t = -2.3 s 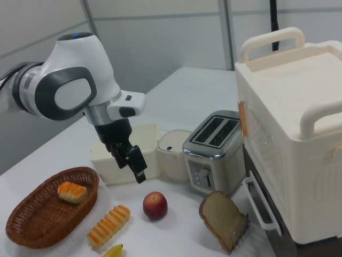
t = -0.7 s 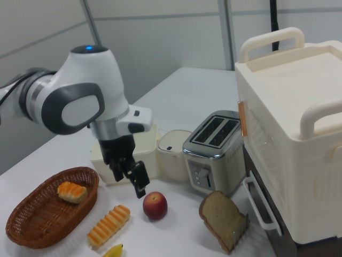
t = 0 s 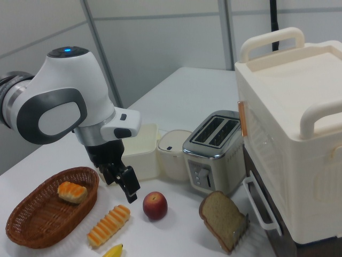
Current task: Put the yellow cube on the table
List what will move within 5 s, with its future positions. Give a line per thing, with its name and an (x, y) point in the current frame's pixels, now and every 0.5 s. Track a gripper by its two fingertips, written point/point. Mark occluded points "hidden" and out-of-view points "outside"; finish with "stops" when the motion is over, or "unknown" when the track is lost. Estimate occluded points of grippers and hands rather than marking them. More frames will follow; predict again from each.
gripper: (133, 200)/(113, 183) (132, 201)/(113, 184) (134, 202)/(114, 185) (186, 232)/(168, 206) outside/(230, 247) outside outside outside outside outside outside

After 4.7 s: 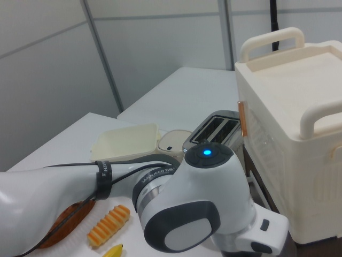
yellow cube: hidden hidden hidden hidden hidden hidden hidden (219, 241) (207, 234) (186, 222) (165, 210)
gripper: outside outside outside outside outside outside outside outside (192, 221)/(182, 209) (162, 204)/(151, 195) (164, 210)/(153, 202)

